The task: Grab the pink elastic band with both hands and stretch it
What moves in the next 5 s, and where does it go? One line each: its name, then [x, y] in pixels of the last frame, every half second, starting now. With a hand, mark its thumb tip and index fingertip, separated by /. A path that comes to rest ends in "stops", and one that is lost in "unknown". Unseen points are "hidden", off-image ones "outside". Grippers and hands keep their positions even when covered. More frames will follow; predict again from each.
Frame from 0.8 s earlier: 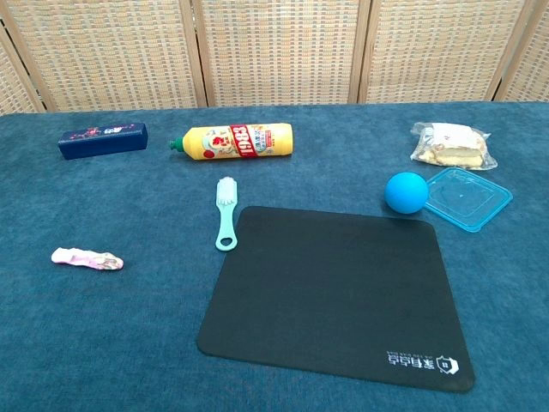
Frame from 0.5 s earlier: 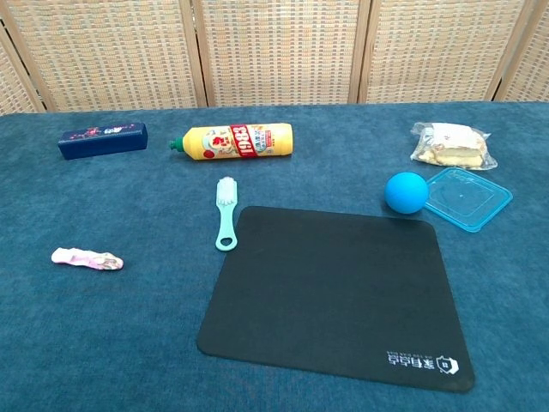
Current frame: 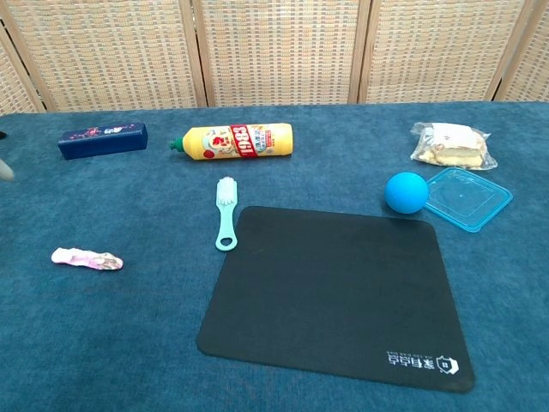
pink elastic band: [88, 258] [88, 258] [88, 258] [88, 259] [87, 260] [85, 262] [84, 263] [86, 251] [101, 218] [195, 150] [301, 131]
left robot hand: [0, 204]/[12, 179] [36, 236]/[53, 218] [51, 250]/[67, 234] [63, 262]/[77, 248] [66, 262]/[76, 250] [67, 265]/[75, 254] [67, 266]/[75, 256] [69, 253]/[76, 244] [82, 224]/[91, 215] [184, 176]/[185, 160] [284, 162]/[286, 149]

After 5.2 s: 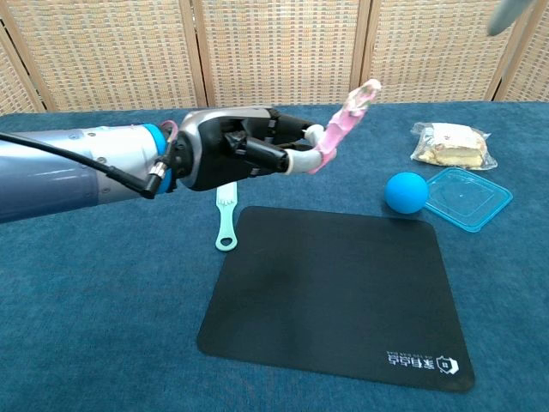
pink elastic band: [343, 124] [385, 135] [392, 140] [390, 144] [386, 147] [385, 148] [386, 143] [377, 132] [372, 119] [371, 105] [365, 101]
left robot hand: [324, 157]/[327, 144] [360, 166]/[360, 153] [367, 171]/[367, 157] [370, 176]/[368, 163] [370, 181]/[367, 168] [371, 183]/[367, 171] [368, 181]/[363, 170] [344, 174]/[338, 164] [296, 168]/[289, 158] [214, 156]/[208, 145] [135, 133]/[129, 123]
right robot hand: [547, 99]/[492, 33] [466, 128]/[405, 66] [428, 142]/[379, 99] [409, 139]/[375, 106] [403, 138]/[377, 119] [403, 126]/[381, 122] [408, 117]/[388, 115] [413, 103]/[394, 101] [419, 85]/[402, 83] [436, 64]/[419, 62] [454, 56]/[438, 55]

